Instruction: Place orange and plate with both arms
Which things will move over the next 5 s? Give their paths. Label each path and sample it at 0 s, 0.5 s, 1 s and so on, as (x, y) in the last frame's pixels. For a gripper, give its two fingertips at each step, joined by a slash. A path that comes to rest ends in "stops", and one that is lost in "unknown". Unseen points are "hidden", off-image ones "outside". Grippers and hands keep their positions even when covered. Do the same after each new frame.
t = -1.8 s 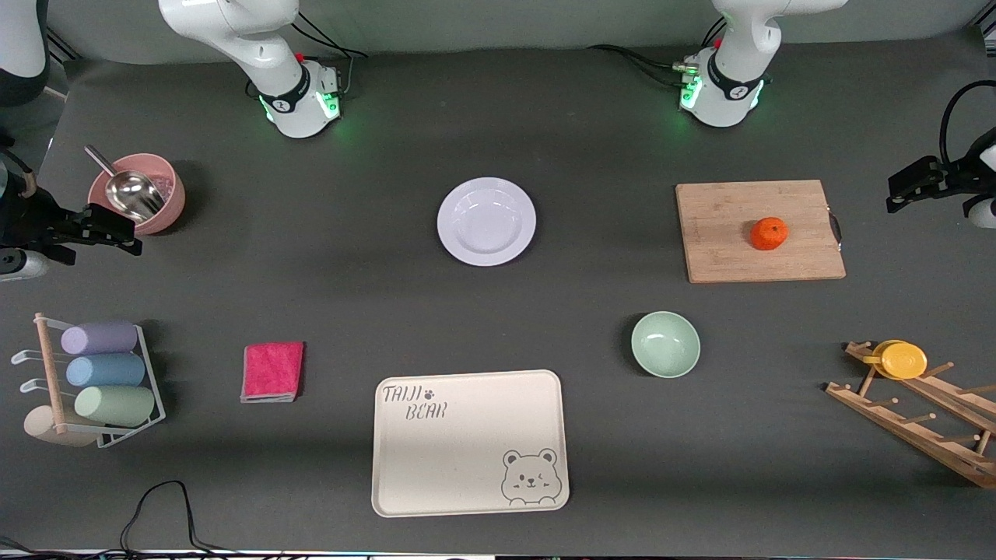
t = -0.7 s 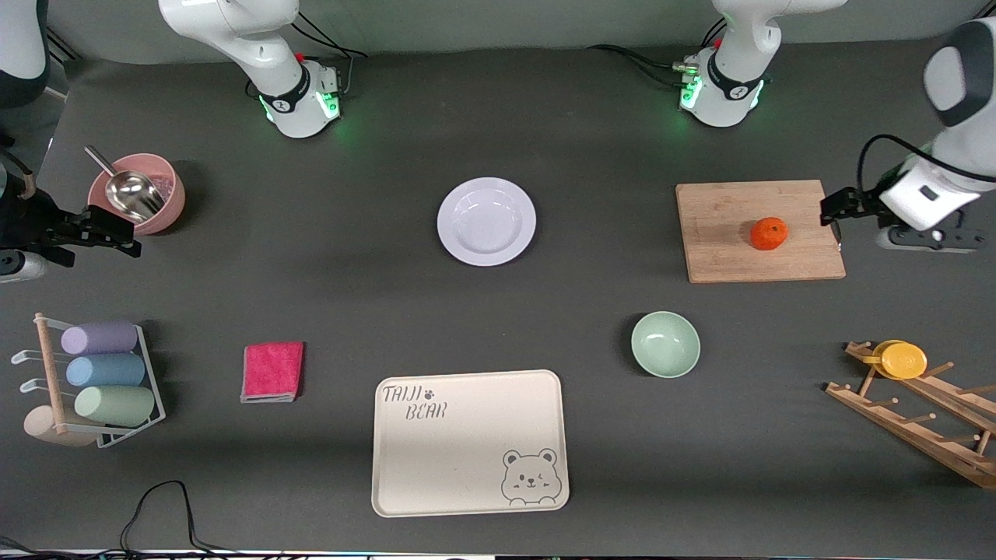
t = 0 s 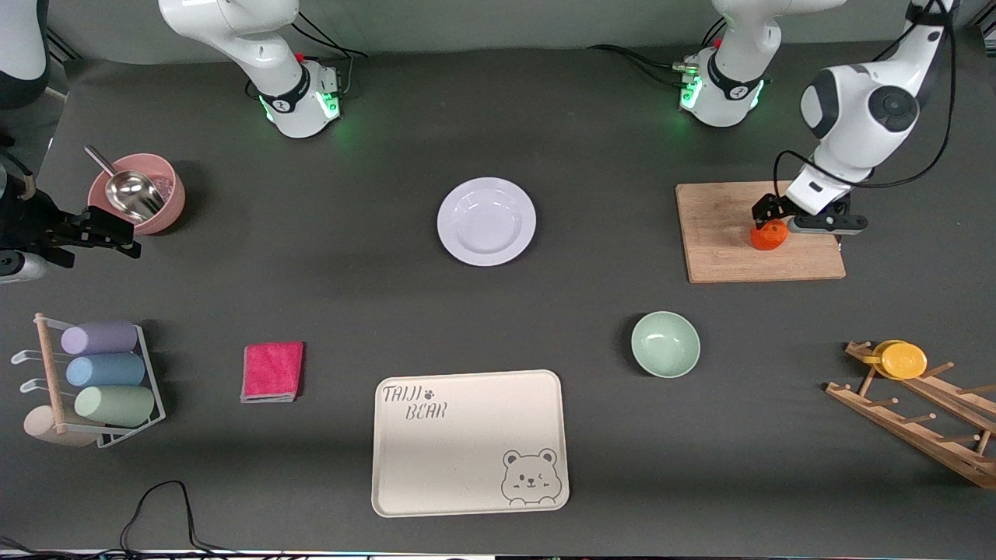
orange: (769, 233) (769, 233) (773, 233) (747, 217) (697, 187) (638, 160) (550, 174) (510, 198) hidden hidden (492, 221)
robot's left gripper: (760, 227)/(802, 228) (752, 235)/(791, 234) (757, 237)/(785, 237) (789, 217)/(822, 217) (736, 184)/(774, 178) (618, 160)/(654, 149) (528, 174)/(561, 165) (489, 201)/(518, 193) (476, 224)/(503, 216) (470, 229)/(507, 218) (505, 245)/(546, 231)
robot's right gripper: (75, 261)/(136, 253) (74, 261)/(135, 253) (75, 259)/(137, 250) (134, 217)/(192, 209) (216, 173)/(271, 165) (251, 170)/(300, 161) (308, 195)/(339, 179) (363, 221)/(378, 203) (380, 237)/(392, 220) (388, 234)/(398, 216) (394, 231)/(401, 220)

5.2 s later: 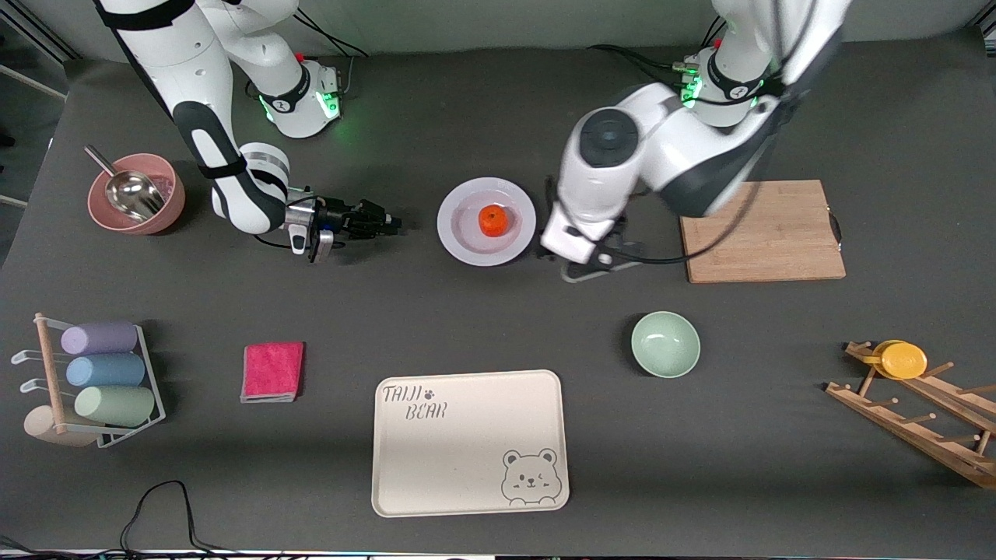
orange: (492, 221) (492, 221) (492, 221) (492, 221) (494, 220) (497, 221) (500, 234) (500, 261) (499, 333) (498, 405) (498, 423)
pale lavender plate: (486, 221) (486, 221) (486, 221) (486, 221) (488, 221) (490, 223) (488, 238) (487, 266) (486, 339) (486, 411) (485, 429)
robot's left gripper: (551, 256)/(597, 242) (723, 284)/(779, 271) (859, 238)/(924, 232) (861, 226)/(924, 225) (877, 230)/(942, 226) (870, 228)/(934, 226) (874, 222)/(938, 219) (879, 225)/(943, 223) (871, 226)/(937, 226) (864, 229)/(930, 230) (866, 239)/(927, 239)
robot's right gripper: (397, 229)/(401, 223) (399, 231)/(403, 224) (421, 228)/(425, 221) (442, 226)/(446, 219) (447, 227)/(450, 221) (451, 228)/(451, 227) (444, 233)/(444, 232) (441, 261)/(441, 260) (434, 358)/(434, 357) (430, 425)/(431, 425) (438, 423)/(438, 423)

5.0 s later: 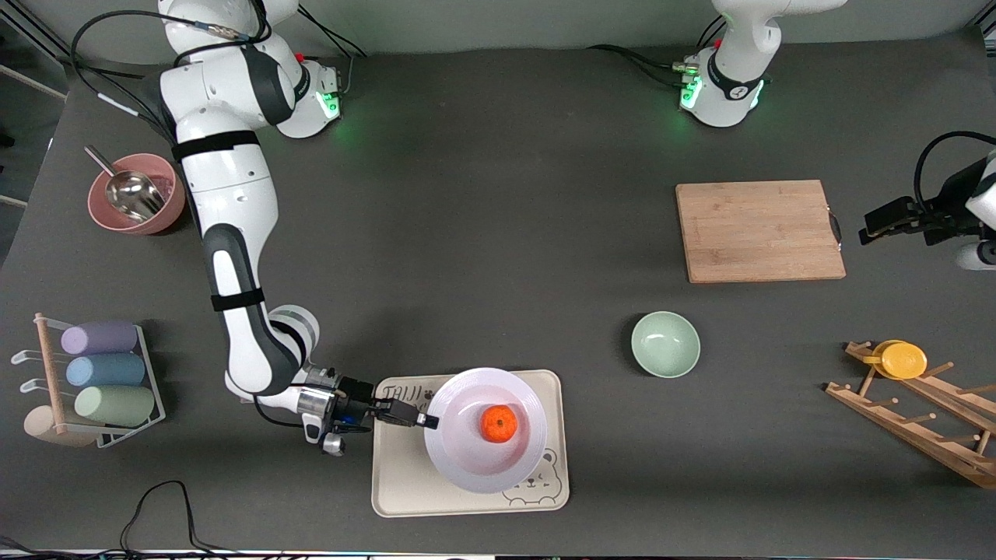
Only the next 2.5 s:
robot's right gripper: (438, 424)/(438, 424) (438, 419)/(438, 419) (435, 421)/(439, 417) (396, 424)/(404, 418) (296, 401)/(317, 380) (155, 307)/(200, 288)

